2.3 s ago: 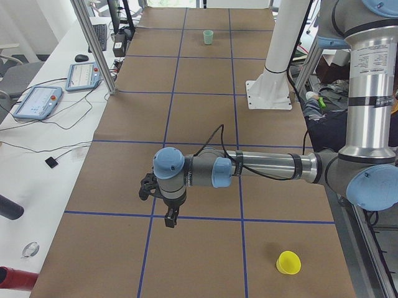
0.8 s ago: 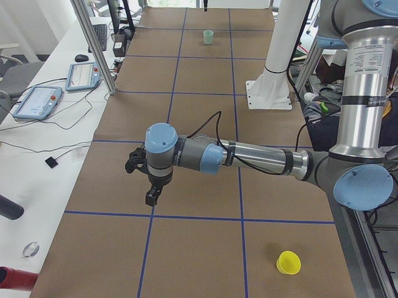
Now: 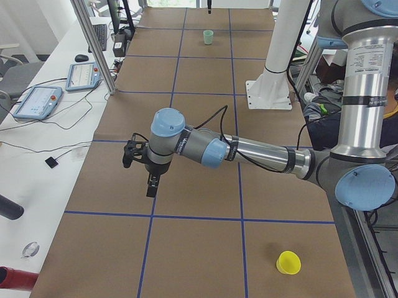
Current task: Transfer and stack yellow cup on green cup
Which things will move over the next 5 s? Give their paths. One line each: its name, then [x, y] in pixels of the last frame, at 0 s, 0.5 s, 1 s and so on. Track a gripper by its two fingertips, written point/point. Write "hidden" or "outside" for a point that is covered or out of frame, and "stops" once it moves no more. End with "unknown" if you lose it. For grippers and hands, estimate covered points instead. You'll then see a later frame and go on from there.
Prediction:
robot's left gripper: [150, 195]/[154, 174] [154, 212]/[146, 193] [168, 226]/[151, 215] [207, 246]/[182, 247] [248, 247]/[224, 258] [260, 240]/[242, 256] [269, 237]/[255, 255] [274, 244]/[262, 263] [277, 250]/[265, 269] [283, 254]/[274, 275] [287, 251]/[279, 273]

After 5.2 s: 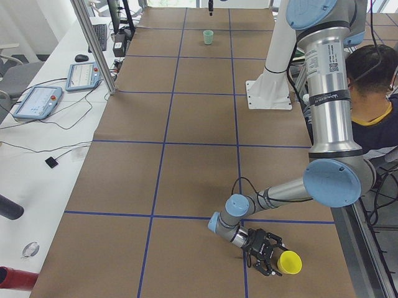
yellow cup: [289, 263] [289, 264] [290, 265] [294, 270] [301, 279] [309, 289] [286, 285] [237, 268] [188, 252] [158, 216] [150, 157]
robot's left gripper: [289, 253]/[282, 275] [292, 255]/[285, 277] [294, 257]/[287, 279] [296, 262]/[291, 279] [307, 273]/[301, 290] [328, 291]/outside outside outside [192, 280]/[177, 268] [149, 227]/[143, 213] [129, 157]/[132, 145]

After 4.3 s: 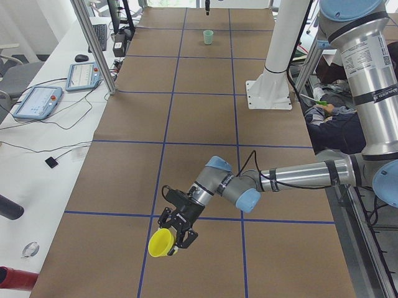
yellow cup: [162, 243] [154, 184] [146, 126] [154, 85] [172, 71] [184, 67] [191, 65] [194, 64] stops
robot's left gripper: [166, 252]/[155, 239] [135, 192]/[134, 178] [129, 125]/[136, 115] [147, 88]/[156, 81] [171, 71]/[181, 67] [184, 68]/[194, 65] [186, 67]/[196, 64] [189, 64]/[199, 62] stops
robot's right gripper: [207, 18]/[208, 14] [207, 18]/[207, 14] [204, 17]/[203, 13] [197, 14]/[194, 10] [185, 14]/[181, 11] [175, 24]/[173, 23] [175, 34]/[175, 33] [182, 44]/[182, 43] [188, 52]/[188, 50] [192, 58]/[192, 55] [195, 62]/[194, 59]

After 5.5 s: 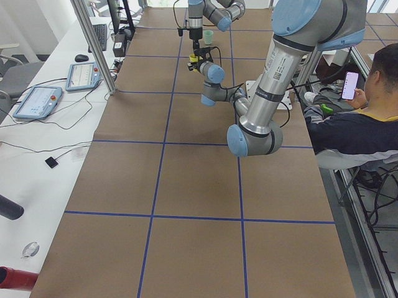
yellow cup: [196, 63] [196, 63] [194, 62] [192, 60] [183, 50] [172, 36] [173, 33] [176, 29] [179, 24] [188, 22] [197, 21]
robot's left gripper: [191, 63]/[201, 60] [191, 64]/[201, 61] [189, 65]/[203, 61] [189, 67]/[203, 63] [188, 68]/[202, 65] [172, 87]/[185, 82] [147, 122]/[160, 115] [138, 156]/[150, 143] [139, 193]/[147, 175] [150, 220]/[158, 200] [162, 222]/[173, 202]
robot's right gripper: [196, 64]/[195, 61] [196, 64]/[195, 63] [194, 63]/[194, 63] [192, 61]/[192, 61] [181, 51]/[181, 51] [172, 36]/[172, 36] [172, 32]/[172, 32] [175, 29]/[175, 29] [179, 24]/[179, 24] [187, 20]/[187, 20] [197, 20]/[197, 20]

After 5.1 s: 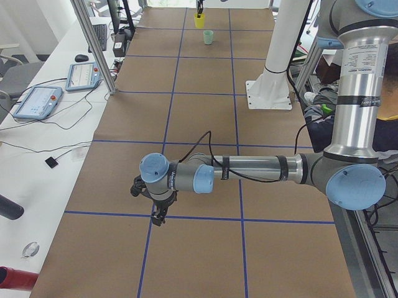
yellow cup: [199, 21] [203, 23] [206, 25] [208, 27] [208, 29] [208, 33] stops
robot's left gripper: [163, 221]/[174, 201] [165, 219]/[176, 199] [165, 219]/[176, 199] [169, 221]/[180, 200] [171, 221]/[181, 201] [171, 221]/[181, 201] [171, 221]/[181, 201] [170, 221]/[181, 201] [170, 218]/[180, 198] [173, 221]/[183, 201] [175, 223]/[185, 202]
robot's right gripper: [198, 21]/[198, 21] [203, 24]/[203, 24] [206, 25]/[206, 25] [206, 27]/[206, 27] [206, 28]/[206, 28] [206, 29]/[206, 29] [207, 30]/[206, 27] [208, 29]/[206, 24] [207, 24]/[207, 19] [209, 16]/[209, 10] [209, 11]/[209, 6]

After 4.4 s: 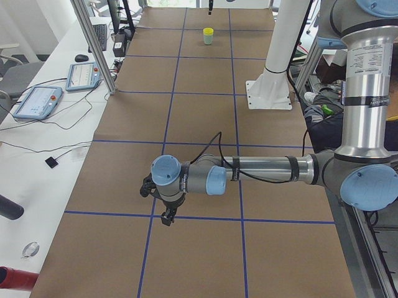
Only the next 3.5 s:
robot's left gripper: [172, 220]/[182, 200] [175, 222]/[185, 202] [175, 223]/[185, 202] [175, 223]/[185, 202] [177, 224]/[187, 203] [178, 226]/[188, 206] stops
robot's right gripper: [209, 17]/[209, 12] [209, 12]/[209, 7] [210, 7]/[209, 1] [211, 4]/outside [212, 6]/outside stops

